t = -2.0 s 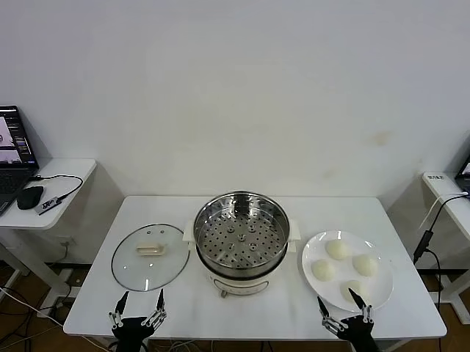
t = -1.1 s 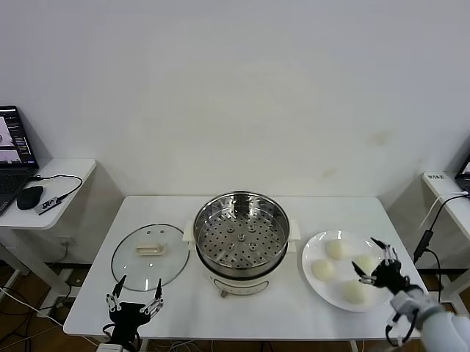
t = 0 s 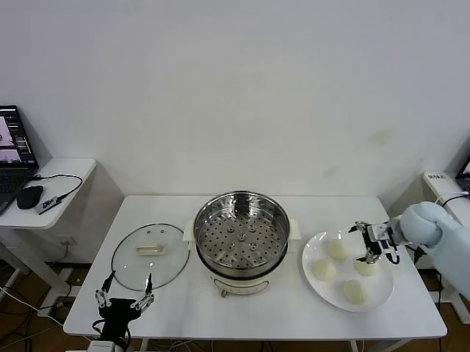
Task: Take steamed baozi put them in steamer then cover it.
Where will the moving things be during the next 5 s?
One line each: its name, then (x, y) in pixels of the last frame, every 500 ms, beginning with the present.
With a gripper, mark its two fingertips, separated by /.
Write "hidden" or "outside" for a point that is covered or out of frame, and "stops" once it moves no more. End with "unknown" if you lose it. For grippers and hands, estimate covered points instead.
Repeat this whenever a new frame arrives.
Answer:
white baozi: (337, 249) (337, 249) (337, 247) (338, 245) (311, 227) (278, 206) (249, 193) (238, 208) (236, 215) stops
robot's left gripper: (116, 269)/(151, 272) (112, 267)/(147, 271) (112, 267)/(147, 270) (112, 266)/(148, 270) (116, 262)/(152, 265) (112, 257)/(148, 261) (106, 256)/(143, 259) (108, 257)/(144, 259) (108, 256)/(145, 259) (108, 256)/(144, 259) (110, 250)/(147, 255)
robot's right gripper: (347, 235)/(354, 261) (337, 237)/(344, 260) (336, 242)/(341, 259) (340, 236)/(344, 251) (333, 199)/(336, 216) (278, 175)/(284, 191) (236, 194)/(247, 208) (234, 208)/(248, 217) (228, 209)/(247, 219) (232, 195)/(255, 211) (288, 189)/(303, 214)

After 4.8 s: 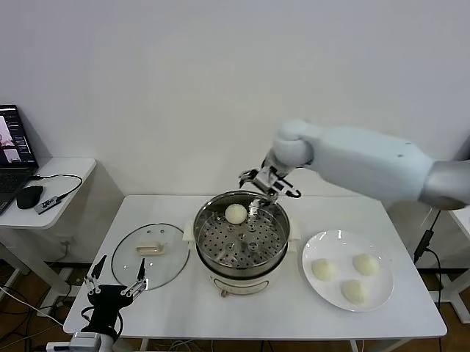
white baozi: (323, 270) (323, 270) (323, 270) (323, 270) (323, 270) (322, 249) (321, 227) (309, 205) (256, 210) (223, 224) (215, 230)
robot's left gripper: (108, 253)/(145, 257) (113, 248)/(150, 254) (112, 249)/(148, 255) (111, 251)/(147, 257) (111, 251)/(146, 257) (111, 252)/(147, 257) (116, 249)/(151, 255) stops
robot's right gripper: (259, 186)/(278, 208) (323, 211)/(335, 238) (337, 242)/(346, 270) (331, 255)/(338, 282) (321, 258)/(327, 282) (322, 261)/(326, 278) (329, 232)/(333, 250) (295, 193)/(298, 213) (242, 205)/(244, 224) (218, 222)/(220, 240) (215, 216)/(218, 242)

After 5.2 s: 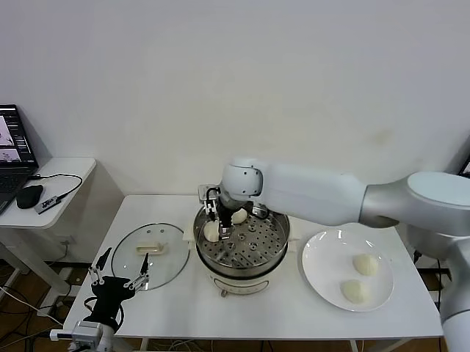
white baozi: (355, 292) (355, 292) (355, 292) (355, 292) (355, 290) (355, 288) (355, 287) (352, 251) (320, 207) (268, 213) (243, 238)
robot's left gripper: (112, 246)/(148, 252) (116, 247)/(152, 253) (121, 250)/(157, 257) (122, 253)/(157, 260) (119, 255)/(154, 261) (119, 255)/(154, 262) (120, 253)/(155, 260) (122, 250)/(157, 257) (120, 249)/(155, 256) (114, 249)/(150, 255) (111, 249)/(147, 254)
robot's right gripper: (220, 210)/(224, 237) (272, 205)/(281, 233) (330, 232)/(341, 261) (355, 265)/(366, 295) (354, 275)/(364, 303) (354, 282)/(361, 303) (355, 277)/(361, 295) (351, 241)/(356, 259) (317, 192)/(321, 210) (256, 210)/(265, 228) (237, 235)/(251, 249)

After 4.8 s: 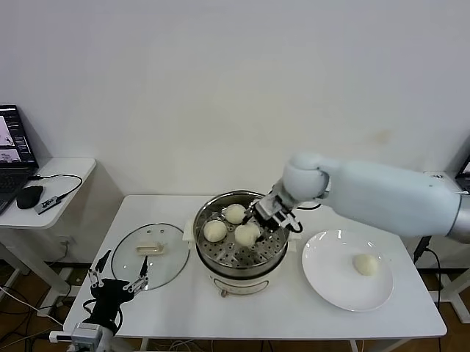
white baozi: (247, 234) (237, 244) (234, 249) stops
white baozi: (366, 265) (366, 265) (366, 265) (366, 265) (366, 265) (366, 265) (366, 265) (366, 264) (366, 263) (366, 262) (340, 231)
robot's right gripper: (242, 230)/(254, 245) (231, 239)/(246, 251) (227, 244)/(246, 257) (232, 224)/(256, 243) (290, 203)/(306, 229) (343, 222)/(351, 250) (368, 239)/(373, 266) (372, 252)/(375, 277) (366, 255)/(368, 275) (366, 256)/(368, 271) (364, 230)/(365, 246)

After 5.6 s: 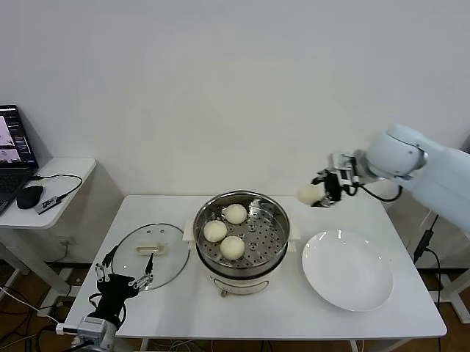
white baozi: (309, 194) (267, 209) (257, 223) (256, 226) (258, 229) stops
robot's left gripper: (119, 244)/(154, 252) (117, 245)/(151, 252) (115, 246)/(150, 253) (115, 246)/(150, 252) (114, 245)/(149, 252) (116, 243)/(151, 250) (119, 245)/(154, 251) (122, 251)/(156, 256) (122, 253)/(151, 266) (143, 248)/(154, 266) (148, 235)/(153, 253)
robot's right gripper: (307, 188)/(308, 207) (268, 204)/(269, 223) (261, 217)/(262, 235) (260, 218)/(261, 238) (260, 209)/(262, 236) (264, 203)/(264, 231) (283, 187)/(270, 214) (312, 176)/(286, 192) (370, 232)/(339, 237) (388, 258)/(356, 259) (401, 266)/(367, 264)

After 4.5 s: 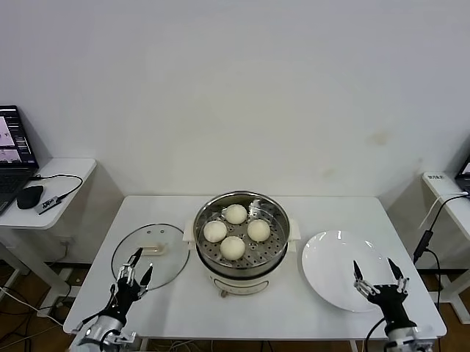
glass lid with cream handle: (151, 257) (151, 257) (151, 257) (151, 255) (151, 253) (148, 254) (129, 252) (118, 237) (155, 230) (204, 230) (231, 224)
robot's left gripper: (143, 248)/(154, 266) (148, 235)/(153, 253) (146, 227)/(149, 245) (144, 221)/(148, 239) (147, 226)/(149, 234) (147, 231)/(148, 232) (129, 226)/(130, 228) (106, 211)/(107, 213) (146, 197)/(148, 199) (197, 199)/(198, 201) (226, 193)/(227, 195)
robot's right gripper: (388, 258)/(356, 259) (401, 266)/(367, 264) (402, 269)/(369, 267) (400, 273)/(367, 271) (394, 274)/(361, 272) (393, 274)/(361, 273) (388, 273)/(356, 272) (379, 271)/(347, 272) (370, 273)/(339, 275) (359, 273)/(329, 277) (353, 275)/(324, 279)

